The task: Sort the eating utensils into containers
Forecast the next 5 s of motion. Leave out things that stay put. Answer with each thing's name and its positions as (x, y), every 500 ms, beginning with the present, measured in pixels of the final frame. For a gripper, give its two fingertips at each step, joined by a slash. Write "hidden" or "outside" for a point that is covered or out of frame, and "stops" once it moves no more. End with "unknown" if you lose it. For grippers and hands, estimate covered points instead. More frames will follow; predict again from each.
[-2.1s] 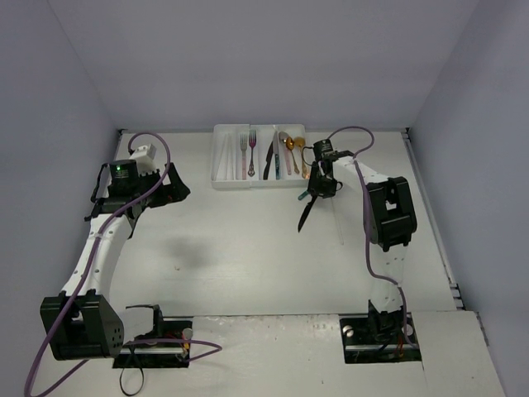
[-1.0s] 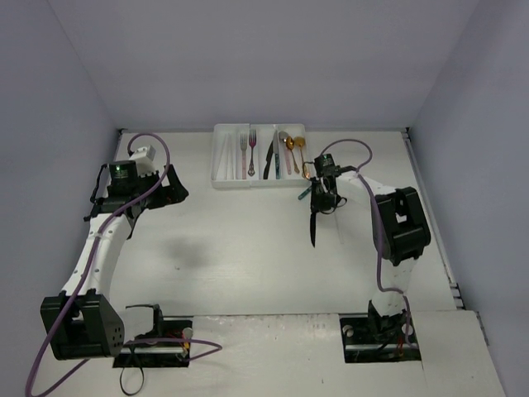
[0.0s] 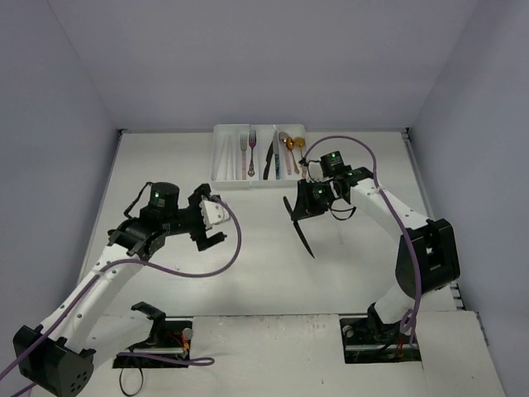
black knife: (298, 227) (284, 240) (276, 247) (272, 252) (269, 255) (270, 231) (274, 189) (269, 140) (270, 139) (272, 145) (273, 154)
robot's left gripper: (216, 203)/(225, 234) (243, 213)/(236, 239) (258, 221)/(251, 241) (260, 224)/(255, 235) (255, 234)/(253, 236) (248, 255)/(247, 257) (256, 213)/(258, 215) (262, 162)/(264, 162) (270, 157)/(272, 156) (270, 164)/(272, 163) (265, 165)/(275, 163)
robot's right gripper: (292, 218)/(295, 218) (275, 232)/(277, 232) (267, 240)/(269, 239) (263, 245)/(265, 244) (262, 242)/(264, 241) (293, 148)/(306, 140) (342, 149)/(361, 147) (339, 163)/(357, 162) (339, 167)/(358, 167) (337, 167)/(363, 168) (337, 168)/(363, 168)

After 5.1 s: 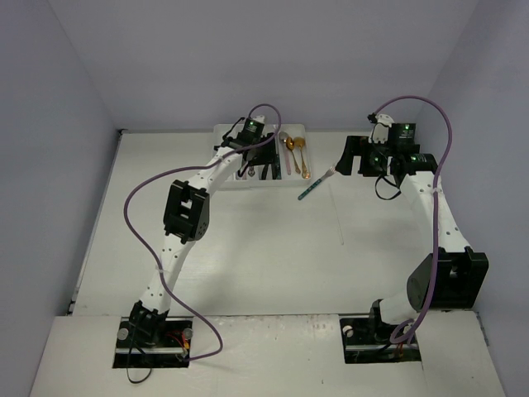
fork with teal handle: (318, 183) (318, 183) (318, 183) (318, 183) (319, 183) (320, 183) (316, 189) (313, 159) (273, 132) (243, 143) (248, 148)
robot's left gripper: (264, 164)/(276, 162) (276, 139)/(287, 144) (296, 188)/(304, 194) (296, 196)/(304, 202) (296, 197)/(305, 202) (304, 194)/(310, 197) (300, 202)/(302, 203) (305, 169)/(307, 170) (253, 146)/(256, 146) (241, 161)/(244, 161) (247, 169)/(249, 169)
robot's right gripper: (337, 167)/(363, 168) (342, 166)/(369, 167) (356, 164)/(383, 167) stops

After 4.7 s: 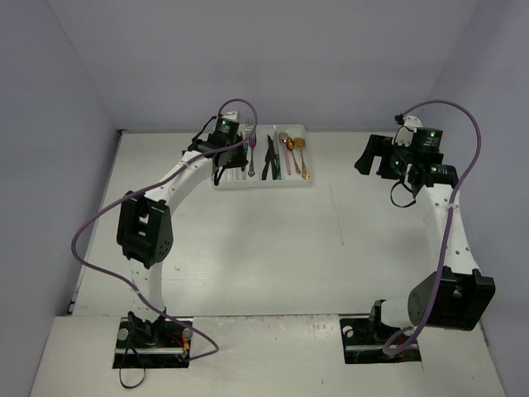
fork with teal handle: (246, 145) (249, 149) (250, 153) (248, 152) (250, 154) stops
white chopstick: (336, 215) (336, 215) (336, 215) (336, 215) (336, 215) (336, 215) (336, 215) (323, 190) (306, 159) (288, 136) (260, 149)
robot's left gripper: (243, 163)/(246, 163) (248, 171)/(251, 170) (248, 168)/(251, 168) (245, 164)/(247, 163) (240, 159)/(254, 156) (207, 119)/(228, 120) (180, 173)/(202, 175) (176, 173)/(199, 174) (177, 172)/(202, 171) (219, 169)/(234, 165) (238, 159)/(250, 157)
robot's right gripper: (357, 164)/(384, 168) (357, 165)/(383, 168) (356, 165)/(383, 169) (356, 165)/(383, 169) (358, 168)/(385, 172) (349, 216)/(366, 215) (336, 232)/(353, 230) (344, 228)/(347, 228) (351, 213)/(353, 213) (286, 162)/(288, 161) (248, 181)/(249, 180)

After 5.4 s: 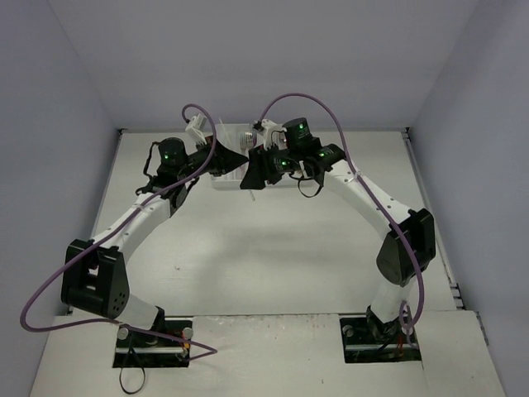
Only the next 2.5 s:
white chopstick: (237, 159) (224, 132) (223, 140) (224, 148) (226, 153) (226, 156)
robot's left gripper: (246, 158)/(247, 158) (227, 124)/(229, 124) (227, 150)/(229, 150) (222, 153)/(231, 154) (214, 124)/(233, 125) (149, 156)/(179, 159)
robot's right gripper: (241, 186)/(250, 180) (289, 164)/(310, 160) (297, 164)/(320, 158) (298, 165)/(321, 159) (305, 161)/(331, 155) (343, 160)/(374, 157)

